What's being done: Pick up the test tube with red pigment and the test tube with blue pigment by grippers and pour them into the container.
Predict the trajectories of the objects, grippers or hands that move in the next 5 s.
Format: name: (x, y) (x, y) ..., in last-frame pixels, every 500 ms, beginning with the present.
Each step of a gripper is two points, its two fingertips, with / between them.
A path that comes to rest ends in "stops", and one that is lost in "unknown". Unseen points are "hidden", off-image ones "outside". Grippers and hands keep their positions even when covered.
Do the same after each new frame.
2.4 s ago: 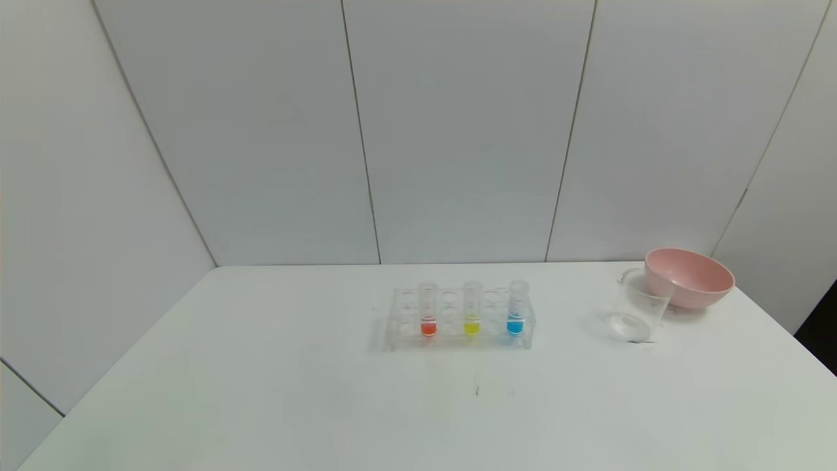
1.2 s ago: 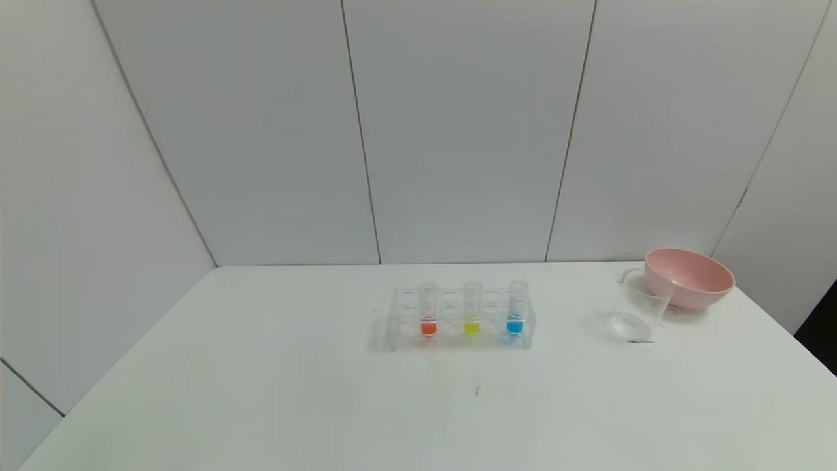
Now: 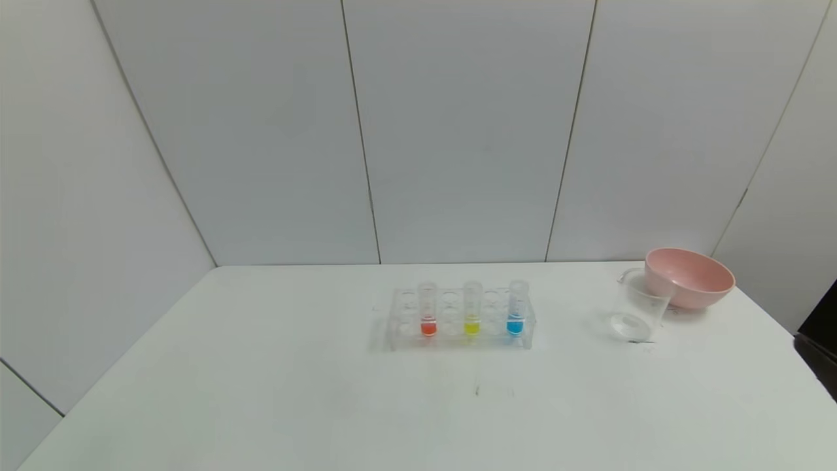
robot's right gripper: (815, 349)/outside (665, 309)/(737, 306) (536, 343)/(603, 330) (456, 346)/(523, 326) (408, 340)/(474, 319) (388, 322)/(450, 304) (390, 304)/(447, 290) (391, 300)/(446, 287) (408, 297)/(434, 291) (414, 288)/(429, 285) (408, 259)/(426, 255)

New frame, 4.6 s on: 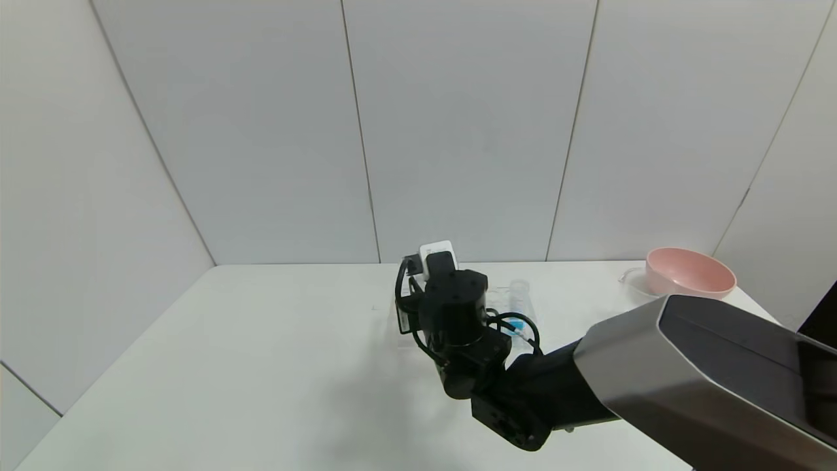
test tube with red pigment: hidden hidden hidden hidden (690, 308) (771, 284) (757, 273) (721, 270) (731, 269) stops
robot's right gripper: (413, 283)/(429, 280) (409, 257)/(427, 253) (424, 260)/(442, 256) (510, 287)/(528, 281) (667, 290)/(682, 283) (763, 265)/(777, 259) (737, 254)/(750, 246) (700, 259)/(711, 251) (709, 262)/(717, 250) (726, 268)/(731, 255) (707, 268)/(711, 254)

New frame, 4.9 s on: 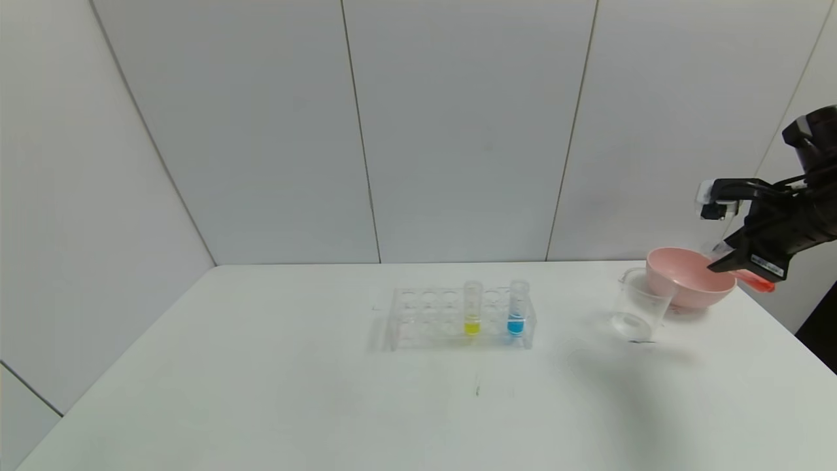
test tube with red pigment: (739, 270) (728, 268) (715, 268) (713, 265) (718, 263) (717, 252) (715, 243) (712, 236) (708, 229) (692, 220) (674, 206)
robot's right gripper: (714, 267)/(718, 253) (701, 265)/(705, 252) (690, 270)/(693, 256) (692, 269)/(694, 255) (694, 266)/(695, 252) (691, 255)/(691, 241) (690, 251)/(687, 236) (689, 244)/(684, 229) (688, 239)/(684, 224) (672, 227)/(676, 212) (648, 186)/(660, 177)

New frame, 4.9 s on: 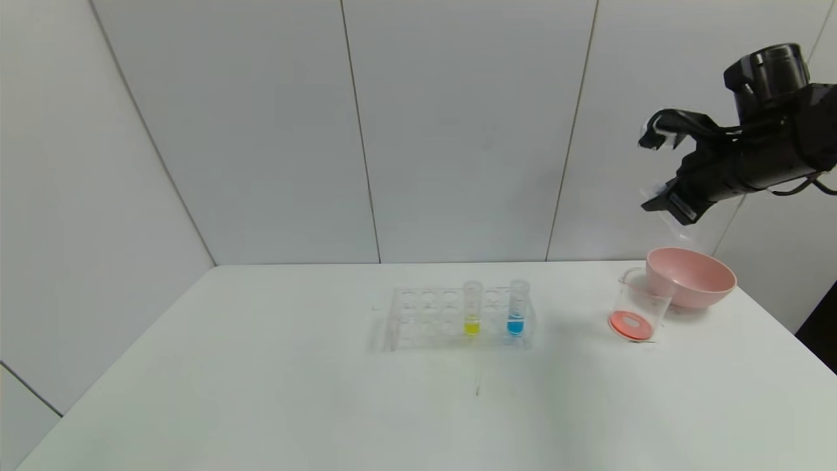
test tube with red pigment: (670, 213) (685, 188) (721, 197) (763, 225) (752, 235) (718, 234) (699, 244) (688, 259) (683, 273) (685, 281) (685, 283)
robot's right gripper: (648, 204)/(658, 193) (665, 151)/(681, 148) (698, 173)/(716, 171) (759, 206)/(778, 206) (752, 206)/(770, 206) (713, 213)/(728, 214) (698, 224)/(712, 225) (686, 225)/(712, 227) (680, 228)/(721, 231) (692, 258)/(745, 262) (650, 312)/(708, 305)

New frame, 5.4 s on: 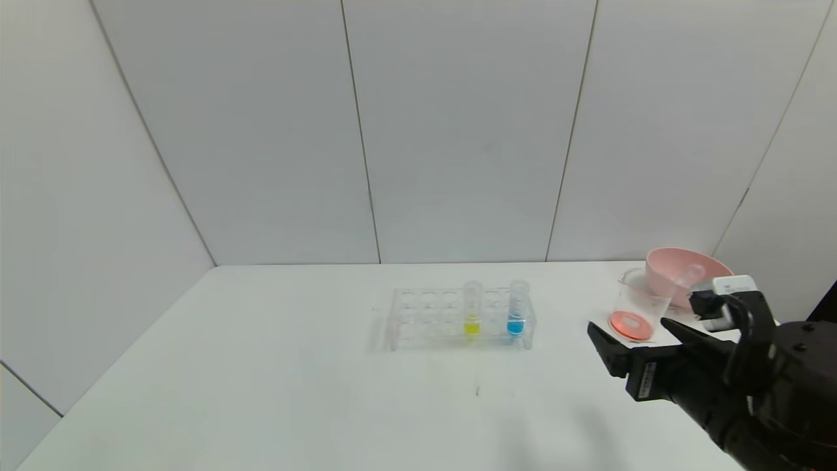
test tube with blue pigment: (517, 309) (517, 309) (517, 309) (517, 309) hidden hidden hidden hidden hidden (572, 295) (682, 317)
robot's right gripper: (595, 326)/(665, 321) (523, 308)/(588, 306) (501, 299)/(560, 299) (497, 292)/(553, 293) (494, 290)/(547, 290) (509, 292)/(525, 291) (511, 290)/(526, 289) (519, 260)/(535, 259) (523, 253)/(540, 252) (559, 273)/(575, 270) (681, 300)/(696, 297)

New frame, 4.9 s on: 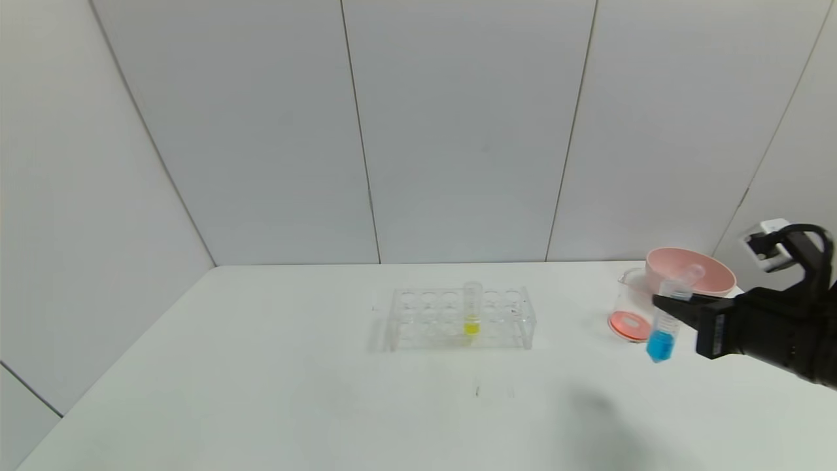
test tube with blue pigment: (668, 321) (769, 296) (748, 275) (716, 274) (740, 273) (733, 271) (718, 272) (714, 272) (712, 272) (713, 268) (721, 263)
robot's right gripper: (662, 299)/(677, 296) (766, 280)/(780, 275) (721, 255)/(733, 248) (698, 263)/(706, 254) (724, 266)/(728, 254) (712, 268)/(714, 256) (697, 272)/(697, 259) (688, 274)/(688, 261) (688, 277)/(687, 263) (690, 273)/(688, 258) (698, 267)/(695, 252)

